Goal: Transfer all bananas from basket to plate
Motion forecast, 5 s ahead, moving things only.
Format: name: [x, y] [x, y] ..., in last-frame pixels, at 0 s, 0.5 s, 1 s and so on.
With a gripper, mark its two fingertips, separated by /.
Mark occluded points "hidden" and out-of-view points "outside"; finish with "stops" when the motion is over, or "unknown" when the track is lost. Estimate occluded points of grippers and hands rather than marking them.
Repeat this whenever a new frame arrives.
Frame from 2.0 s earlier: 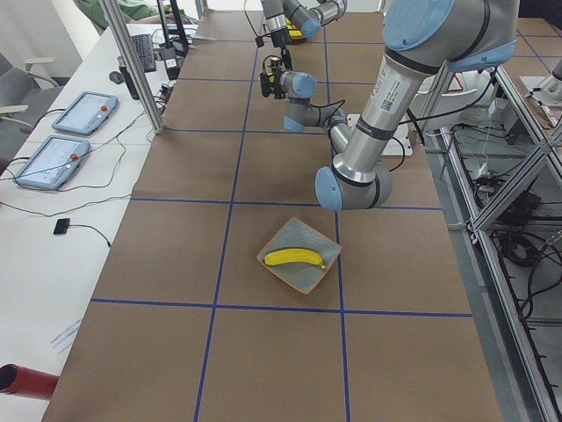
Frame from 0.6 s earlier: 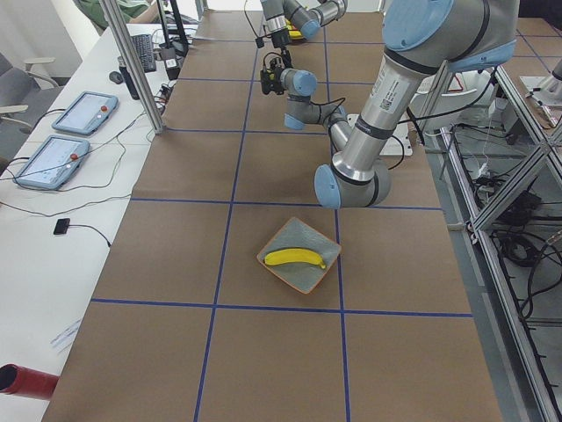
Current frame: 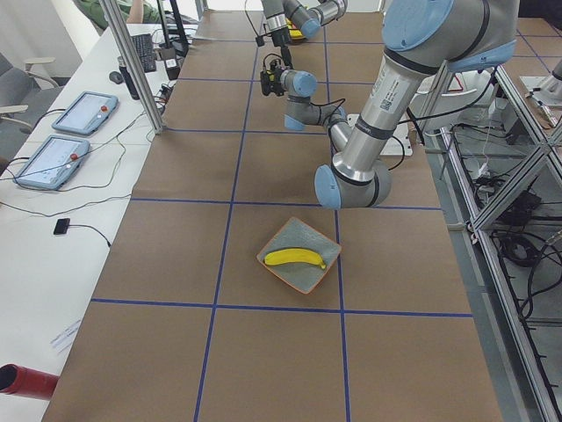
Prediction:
yellow banana: [282, 78] hidden hidden [265, 153] [272, 178] [283, 219] [286, 228] [288, 234] [290, 240] [291, 244] [291, 244]
robot's left gripper: [270, 81]/[269, 70] [266, 90]/[265, 80] [256, 112]/[254, 102] [247, 143]/[245, 133] [259, 190]/[259, 181] [268, 227]/[268, 218] [273, 236]/[273, 227] [275, 242]/[274, 233] [274, 248]/[273, 228] [267, 235]/[268, 216] [253, 220]/[256, 201]
robot's right gripper: [291, 74]/[292, 72] [288, 61]/[289, 60] [274, 35]/[277, 36] [263, 33]/[265, 30] [264, 37]/[265, 31] [264, 37]/[266, 32] [264, 38]/[266, 32] [264, 38]/[266, 33] [264, 38]/[266, 33] [263, 36]/[264, 30] [260, 27]/[259, 20]

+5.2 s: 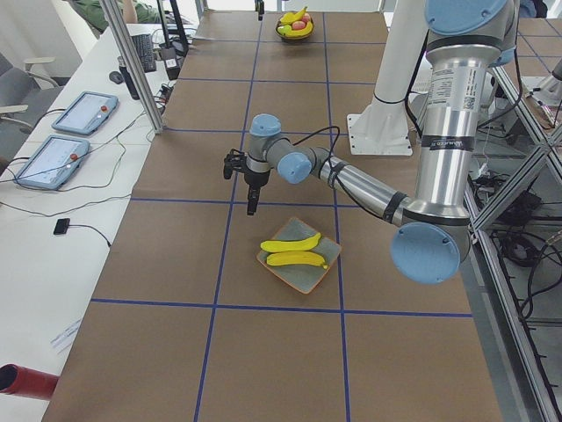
yellow banana: [294, 17] [294, 17] [294, 17] [294, 17] [294, 17] [294, 17] [294, 16] [293, 16] [280, 10] [267, 3] [251, 9]
robot's left gripper: [250, 214]/[253, 195] [248, 211]/[250, 192] [247, 208]/[249, 189] [246, 205]/[248, 187] [244, 201]/[247, 182] stops
robot's right gripper: [261, 20]/[258, 12] [275, 10]/[268, 1] [287, 8]/outside [298, 12]/[289, 5] [305, 14]/[296, 8] [305, 16]/[297, 10] [305, 17]/[297, 12] [304, 17]/[300, 15] [301, 16]/[298, 14] [288, 5]/[284, 2] [262, 0]/outside

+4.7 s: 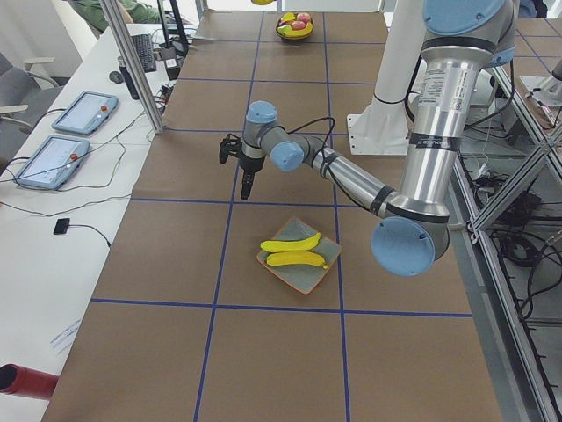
yellow banana: [262, 1] [246, 13] [238, 31] [249, 59] [261, 77] [271, 90] stops
robot's left gripper: [244, 198]/[248, 180] [243, 200]/[247, 182] [239, 193]/[243, 174] [233, 162]/[237, 143] [240, 134]/[242, 113] [249, 113]/[249, 91] [254, 101]/[253, 78] [259, 102]/[257, 79] [268, 102]/[267, 80] [270, 101]/[269, 86] [270, 100]/[269, 89]
robot's right gripper: [278, 1]/outside [256, 8]/[253, 4] [249, 39]/[248, 36] [261, 67]/[261, 66] [276, 85]/[276, 85] [285, 97]/[285, 96] stops

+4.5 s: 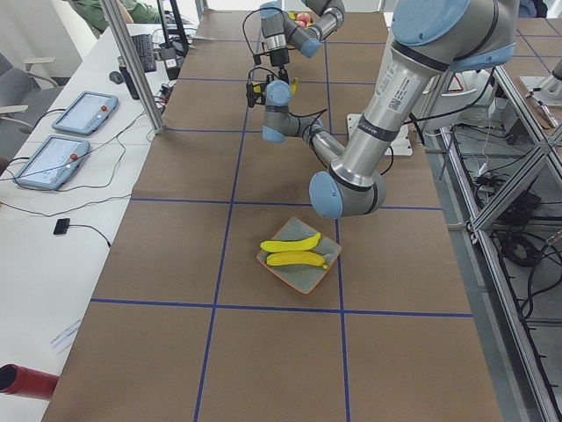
yellow banana: [274, 89] [273, 90] [272, 92] [270, 94] [265, 101] [260, 108] [263, 142] [268, 176] [276, 199] [285, 223] [286, 226]
robot's left gripper: [270, 101]/[269, 87] [270, 100]/[269, 89] [269, 100]/[269, 91] [269, 102]/[268, 94] [268, 106]/[267, 98] [259, 121]/[258, 113] [249, 159]/[247, 149] [268, 187]/[265, 178] [283, 214]/[280, 204] [288, 229]/[285, 219] [290, 233]/[287, 223]
robot's right gripper: [288, 98]/[287, 97] [288, 98]/[288, 97] [287, 94]/[288, 93] [286, 86]/[288, 86] [281, 69]/[283, 70] [267, 46]/[272, 48] [261, 41]/[265, 42] [260, 45]/[262, 41] stops

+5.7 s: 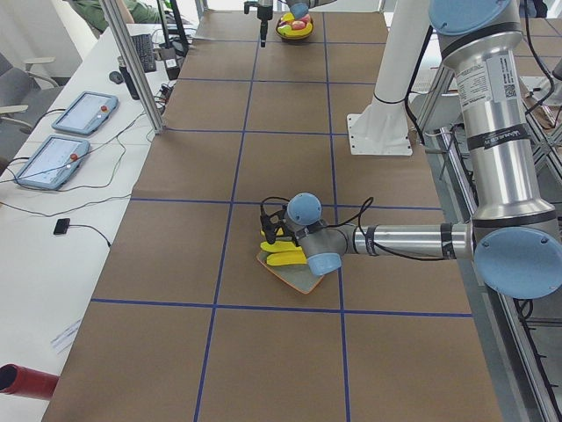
robot's left gripper: [291, 234]/[288, 225] [290, 239]/[286, 225] [291, 245]/[284, 220] [287, 247]/[282, 221] [271, 247]/[269, 221] [252, 240]/[253, 214] [249, 237]/[249, 211] [245, 239]/[246, 213] [240, 240]/[242, 215] stops
robot's right gripper: [263, 47]/[264, 40] [263, 47]/[264, 41] [264, 48]/[264, 41] [266, 44]/[265, 37] [267, 34]/[264, 26] [274, 26]/[271, 18] [288, 28]/[284, 22] [294, 31]/[289, 26] [299, 33]/[294, 29] [302, 35]/[297, 31] [303, 36]/[299, 32]

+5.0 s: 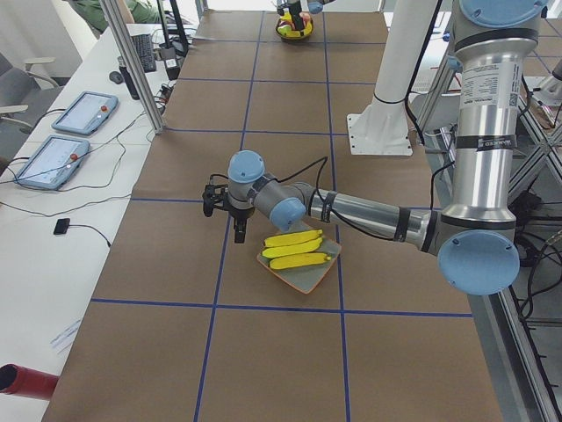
yellow banana: [295, 32] [296, 32] [297, 32] [297, 31] [296, 28] [294, 24] [292, 20] [284, 20] [270, 25] [268, 38] [277, 61]
robot's left gripper: [238, 239]/[240, 214] [238, 239]/[240, 213] [238, 239]/[240, 213] [238, 238]/[240, 213] [238, 238]/[240, 213] [238, 237]/[239, 212] [237, 237]/[239, 212] [237, 238]/[239, 212] [230, 233]/[232, 208] [221, 210]/[224, 185] [223, 183]/[226, 158]
robot's right gripper: [303, 36]/[299, 32] [304, 36]/[300, 33] [306, 37]/[303, 33] [307, 37]/[304, 34] [305, 36]/[303, 34] [304, 34]/[301, 32] [301, 28]/[298, 26] [282, 17]/[280, 15] [266, 20]/[265, 18] [270, 46]/[269, 45] [281, 66]/[280, 65]

